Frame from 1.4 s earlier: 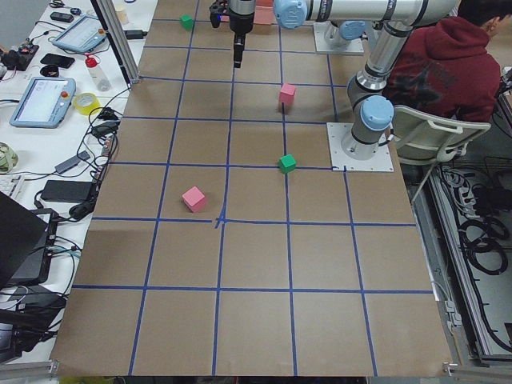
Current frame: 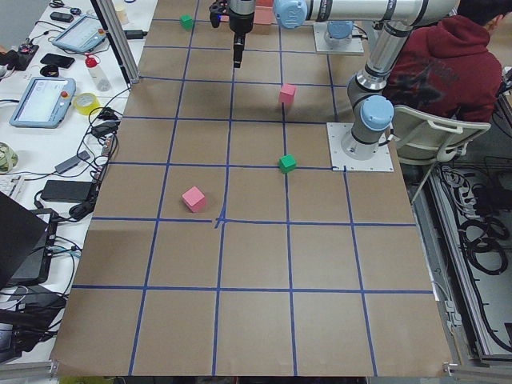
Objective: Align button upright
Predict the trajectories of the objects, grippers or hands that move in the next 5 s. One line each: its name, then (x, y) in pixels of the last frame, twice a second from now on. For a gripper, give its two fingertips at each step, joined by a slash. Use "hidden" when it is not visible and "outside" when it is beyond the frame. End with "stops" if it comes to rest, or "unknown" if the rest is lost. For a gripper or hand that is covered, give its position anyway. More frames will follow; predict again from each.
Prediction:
robot's right gripper: outside outside outside (242, 5)/outside (244, 13)/(248, 3) (245, 15)/(249, 6) (245, 17)/(248, 9) (243, 11)/(245, 7) outside outside (213, 9)/(214, 5)

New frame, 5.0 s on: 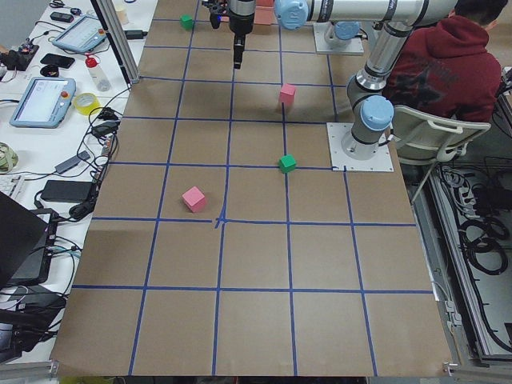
yellow-capped black push button: (210, 4) (214, 36) (217, 60) (217, 70) (217, 79) (218, 82) stops
robot's left gripper: (237, 69)/(239, 52) (238, 69)/(239, 52) (238, 69)/(239, 52) (238, 69)/(239, 52) (238, 69)/(239, 52) (238, 69)/(239, 52) (238, 69)/(239, 52) (238, 69)/(240, 52) (237, 69)/(240, 52) (235, 72)/(238, 55) (237, 80)/(238, 63)
robot's right gripper: (213, 10)/(214, 6) (217, 47)/(217, 43) (223, 70)/(223, 66) (224, 84)/(224, 81) (220, 87)/(221, 84) (220, 88)/(221, 82) (219, 80)/(221, 72) (222, 44)/(223, 36) (232, 9)/outside (233, 1)/outside (237, 1)/outside

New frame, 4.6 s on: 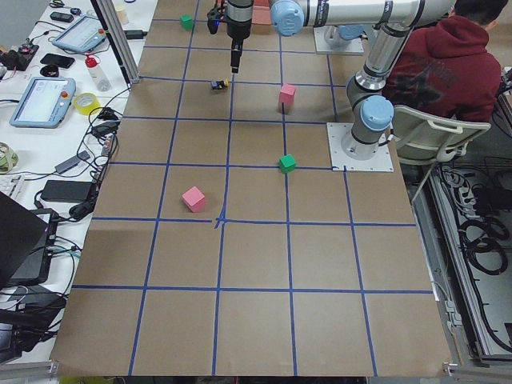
robot's left gripper: (235, 73)/(238, 56) (236, 79)/(237, 63) (227, 87)/(229, 71) (219, 90)/(222, 75) (215, 90)/(217, 75) (225, 87)/(224, 74) (230, 90)/(227, 78) (225, 88)/(224, 77) (223, 87)/(222, 81) (220, 82)/(220, 77) (226, 77)/(224, 71)

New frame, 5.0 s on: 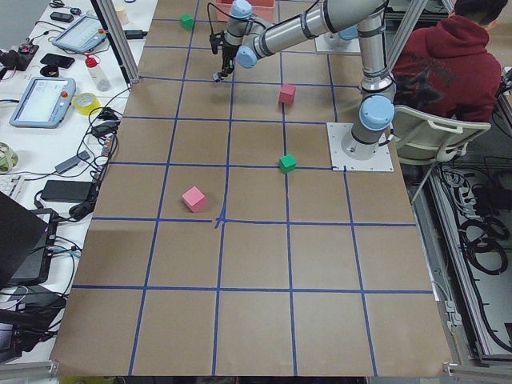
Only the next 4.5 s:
robot's left gripper: (226, 77)/(225, 71) (237, 68)/(234, 62) (235, 73)/(231, 68) (233, 75)/(229, 70) (233, 75)/(229, 70) (229, 77)/(219, 66) (229, 71)/(222, 56) (232, 58)/(234, 40) (237, 60)/(240, 44) (233, 62)/(236, 46)

